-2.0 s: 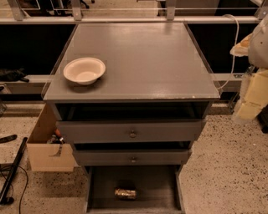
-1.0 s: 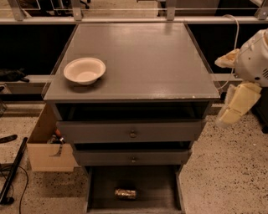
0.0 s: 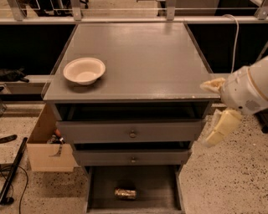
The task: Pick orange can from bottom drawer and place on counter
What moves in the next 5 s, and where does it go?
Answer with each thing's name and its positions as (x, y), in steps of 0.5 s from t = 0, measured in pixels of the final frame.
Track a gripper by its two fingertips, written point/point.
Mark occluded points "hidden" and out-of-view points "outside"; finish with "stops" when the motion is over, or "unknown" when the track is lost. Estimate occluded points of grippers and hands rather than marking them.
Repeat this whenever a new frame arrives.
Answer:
robot gripper with yellow fingers: (201, 87)/(205, 145) (199, 120)/(197, 182) (198, 134)/(196, 198) (192, 145)/(183, 203) (186, 157)/(170, 207) (178, 156)/(162, 202) (171, 155)/(154, 198) (164, 159)/(149, 199) (154, 165)/(142, 199) (151, 167)/(139, 201) (144, 175)/(134, 208)

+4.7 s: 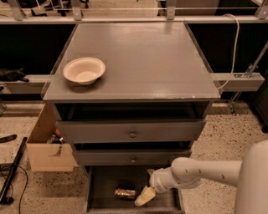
robot gripper with yellow fingers: (147, 170)/(136, 204) (142, 177)/(132, 211) (141, 178)/(131, 211) (141, 177)/(130, 209) (141, 176)/(129, 207) (138, 177)/(126, 207) (134, 177)/(124, 207) (134, 178)/(124, 208) (132, 182)/(124, 204) (129, 186)/(125, 199) (129, 186)/(125, 199)

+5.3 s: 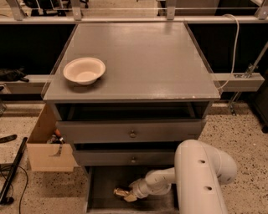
orange can: (124, 194) (126, 194) (132, 193) (141, 192) (149, 191) (151, 192) (152, 194) (150, 193) (149, 189) (151, 177) (160, 150)
robot gripper with yellow fingers: (129, 186)/(125, 199) (131, 186)/(127, 199) (138, 186)/(133, 199) (147, 185)/(142, 199) (156, 184)/(150, 200) (157, 184)/(152, 201) (159, 184)/(153, 204) (155, 182)/(151, 205) (154, 177)/(150, 201) (157, 166)/(152, 189) (166, 139)/(161, 162)

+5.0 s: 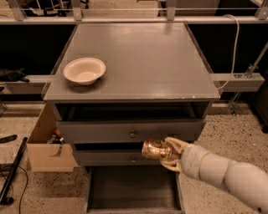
orange can: (160, 150) (164, 141) (166, 130) (170, 97) (167, 83) (157, 59) (147, 36) (151, 41) (152, 40) (152, 38) (152, 41)
robot gripper with yellow fingers: (166, 139)/(161, 162) (171, 130)/(164, 153) (172, 118)/(167, 142) (177, 85)/(171, 111) (173, 70)/(169, 97) (165, 47)/(158, 74) (156, 23)/(148, 51) (161, 28)/(152, 55) (162, 28)/(152, 54) (163, 26)/(152, 52) (164, 31)/(151, 55)

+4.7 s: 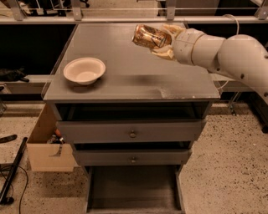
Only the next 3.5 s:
orange can: (152, 38) (153, 42) (153, 45) (155, 47) (157, 52) (160, 56) stops
robot gripper with yellow fingers: (163, 26)/(152, 52) (164, 33)/(151, 56) (165, 37)/(151, 58) (166, 40)/(152, 61) (168, 44)/(155, 64) (170, 48)/(158, 68) stops

